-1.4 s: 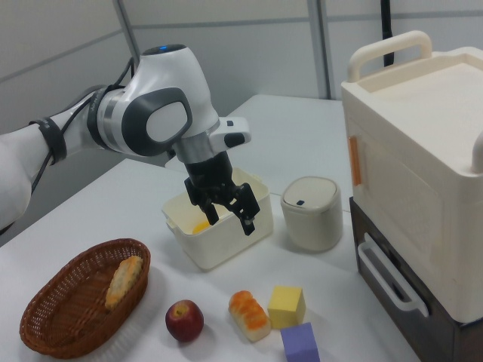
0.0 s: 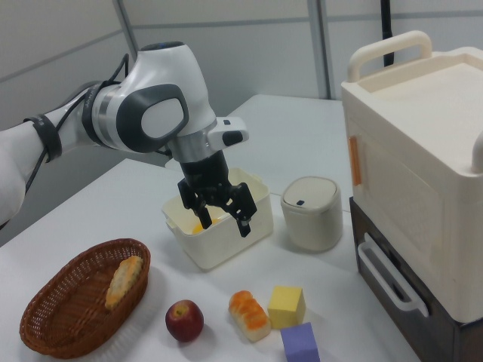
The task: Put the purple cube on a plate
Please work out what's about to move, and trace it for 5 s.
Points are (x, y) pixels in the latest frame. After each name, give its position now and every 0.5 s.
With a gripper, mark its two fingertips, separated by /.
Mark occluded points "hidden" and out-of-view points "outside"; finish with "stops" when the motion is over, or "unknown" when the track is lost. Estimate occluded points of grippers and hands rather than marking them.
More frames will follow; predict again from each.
gripper: (246, 234)/(210, 227) (245, 236)/(209, 229) (249, 237)/(211, 232) (248, 239)/(210, 235) (254, 240)/(213, 236) (291, 283)/(242, 279) (307, 326)/(257, 323) (321, 340)/(274, 339) (319, 336)/(275, 338) (313, 328)/(287, 329) (321, 354)/(292, 353)

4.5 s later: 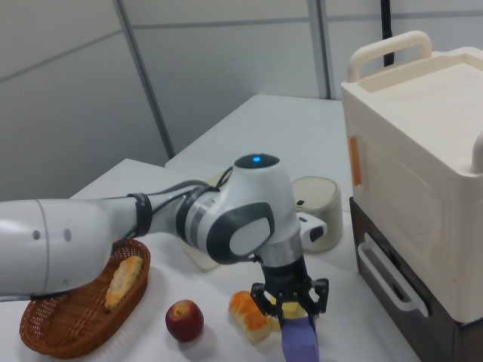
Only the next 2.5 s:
gripper: (313, 328)/(287, 329) (322, 355)/(293, 354) outside (338, 350)/(280, 345) (279, 270)/(230, 269) (249, 240)/(209, 231)

